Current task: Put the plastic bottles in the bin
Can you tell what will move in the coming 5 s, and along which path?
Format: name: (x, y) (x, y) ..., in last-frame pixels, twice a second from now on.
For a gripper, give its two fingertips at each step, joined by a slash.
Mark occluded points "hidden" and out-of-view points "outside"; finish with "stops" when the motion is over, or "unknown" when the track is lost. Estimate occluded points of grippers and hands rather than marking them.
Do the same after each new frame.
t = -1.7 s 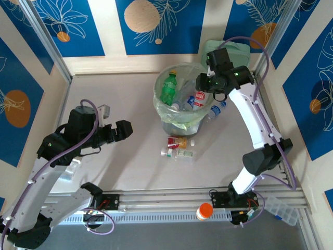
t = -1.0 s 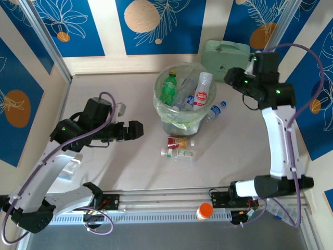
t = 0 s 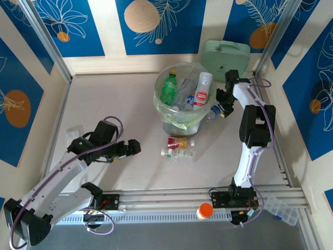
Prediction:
water bottle with blue cap and blue label: (213, 113) (215, 112) (218, 111) (215, 99) (211, 85) (198, 78) (190, 92) (191, 95) stops
robot's left gripper: (122, 155)/(138, 149) (119, 152)/(136, 146) (120, 147)/(137, 142) (118, 144)/(134, 139) (115, 124)/(132, 120) (110, 131)/(127, 128) (110, 138)/(127, 134) (111, 138)/(128, 134) (115, 143)/(131, 136) (140, 160)/(153, 151) (162, 161)/(169, 150)
robot's right gripper: (211, 102)/(222, 114) (208, 104)/(216, 113) (213, 110)/(219, 115) (224, 107)/(230, 113) (225, 92)/(233, 98) (192, 81)/(202, 83) (188, 96)/(199, 98) (185, 94)/(201, 97) (198, 90)/(214, 93) (221, 128)/(234, 131) (220, 133)/(231, 137)

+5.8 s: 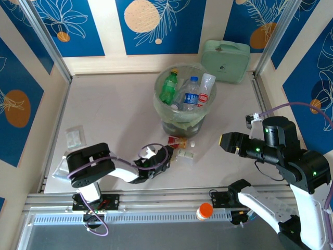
clear square bottle with white cap: (180, 155) (168, 151) (157, 147) (148, 143) (142, 139) (139, 136) (142, 120) (155, 98) (168, 94) (175, 91) (173, 90)
robot's left gripper: (170, 155)/(172, 148) (166, 153)/(167, 148) (150, 148)/(153, 142) (129, 132)/(134, 127) (131, 132)/(136, 128) (129, 129)/(134, 125) (128, 125)/(138, 118) (112, 105)/(125, 102) (115, 116)/(131, 113) (111, 119)/(128, 116) (111, 121)/(128, 118)
robot's right gripper: (221, 138)/(233, 141) (221, 138)/(233, 140) (217, 139)/(229, 138) (182, 141)/(196, 128) (146, 148)/(158, 128) (140, 150)/(152, 134) (143, 139)/(152, 128) (170, 93)/(182, 90) (173, 90)/(185, 92) (167, 93)/(181, 95) (175, 89)/(192, 90)

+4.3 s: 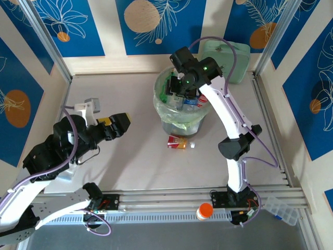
small bottle with red and orange label: (180, 143) (180, 143) (180, 143) (180, 143) (180, 143) (180, 143) (180, 143) hidden hidden (180, 147) (179, 135)
robot's left gripper: (112, 118)/(129, 115) (110, 121)/(127, 117) (111, 122)/(129, 118) (121, 135)/(137, 130) (146, 149)/(160, 141) (135, 153)/(148, 143) (116, 161)/(130, 150) (112, 160)/(128, 151) (108, 163)/(124, 155) (108, 163)/(124, 155) (108, 156)/(124, 149)
robot's right gripper: (170, 93)/(182, 95) (170, 89)/(187, 91) (176, 90)/(188, 90) (174, 87)/(187, 87) (213, 102)/(227, 104) (196, 157)/(211, 153) (184, 158)/(191, 139) (180, 155)/(179, 137) (178, 151)/(179, 135) (179, 152)/(180, 142) (173, 148)/(175, 138)

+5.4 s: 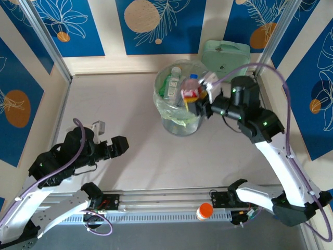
small bottle with red and orange label: (193, 97) (199, 47) (193, 53) (190, 61) (186, 66) (186, 68) (188, 71) (190, 73) stops
robot's left gripper: (112, 147)/(128, 142) (113, 144)/(130, 139) (112, 144)/(130, 140) (113, 142)/(130, 139) (112, 142)/(130, 138) (112, 141)/(130, 138) (111, 141)/(129, 137) (113, 137)/(131, 135) (99, 120)/(121, 121) (100, 132)/(120, 138) (83, 138)/(103, 137)
robot's right gripper: (186, 100)/(194, 92) (193, 48)/(203, 44) (188, 55)/(197, 48) (186, 66)/(196, 58) (183, 67)/(194, 57) (179, 56)/(188, 50) (175, 65)/(183, 61) (176, 49)/(193, 41) (197, 66)/(219, 61) (217, 117)/(236, 116) (212, 129)/(229, 129)

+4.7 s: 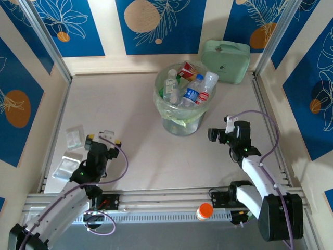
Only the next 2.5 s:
robot's left gripper: (94, 136)/(114, 140) (84, 136)/(103, 133) (95, 118)/(114, 117) (98, 118)/(116, 119) stops
robot's right gripper: (212, 130)/(230, 129) (214, 122)/(231, 124) (213, 117)/(230, 118) (214, 114)/(231, 116) stops

